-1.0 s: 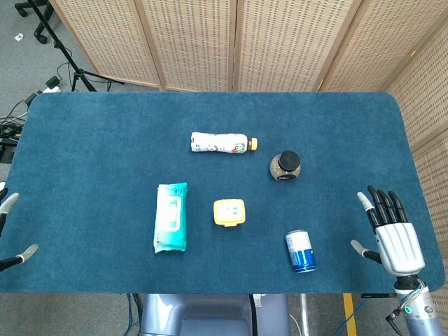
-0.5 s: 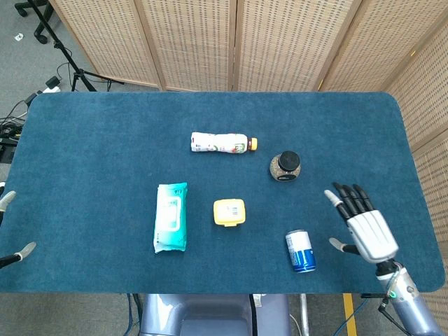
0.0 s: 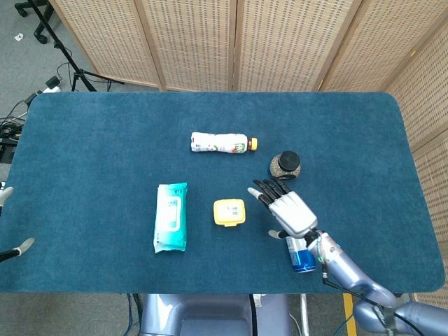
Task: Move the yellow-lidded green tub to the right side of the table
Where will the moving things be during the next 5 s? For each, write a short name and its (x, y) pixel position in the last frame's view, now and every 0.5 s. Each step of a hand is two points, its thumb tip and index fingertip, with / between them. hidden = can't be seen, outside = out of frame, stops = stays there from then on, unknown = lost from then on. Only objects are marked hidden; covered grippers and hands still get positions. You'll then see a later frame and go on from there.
yellow-lidded green tub: (229, 212) (229, 212) (229, 212) (229, 212) (284, 174) (328, 197) (326, 212) (322, 216) (322, 216) (319, 215) (325, 215)
left robot hand: (33, 239)/(12, 188) (30, 237)/(8, 186) (27, 236)/(4, 183) (27, 235)/(4, 183) (31, 237)/(10, 186) (36, 238)/(16, 187) stops
right robot hand: (270, 232)/(249, 189) (244, 232)/(221, 191) (234, 231)/(214, 193) (232, 228)/(216, 195) (285, 192)/(273, 155) (328, 213)/(317, 179) (329, 227)/(315, 193) (331, 229)/(313, 191) (326, 232)/(309, 195) (317, 229)/(307, 198) (321, 227)/(313, 198)

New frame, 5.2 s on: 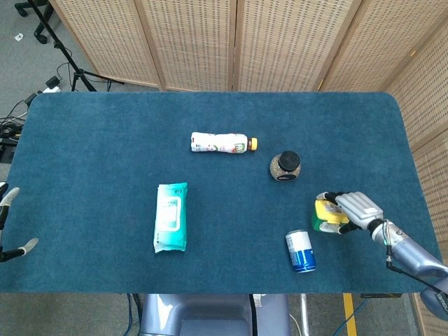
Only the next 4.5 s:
yellow-lidded green tub: (330, 216) (332, 214) (330, 207) (330, 207) (328, 207) (327, 212) (331, 222) (331, 221) (332, 212) (334, 208)
right robot hand: (327, 228)/(317, 197) (334, 225)/(324, 190) (336, 224)/(326, 180) (333, 229)/(324, 188) (329, 224)/(323, 190) (328, 227)/(324, 194) (332, 235)/(326, 203) (333, 232)/(328, 199) (336, 218)/(331, 176) (337, 208)/(335, 161)

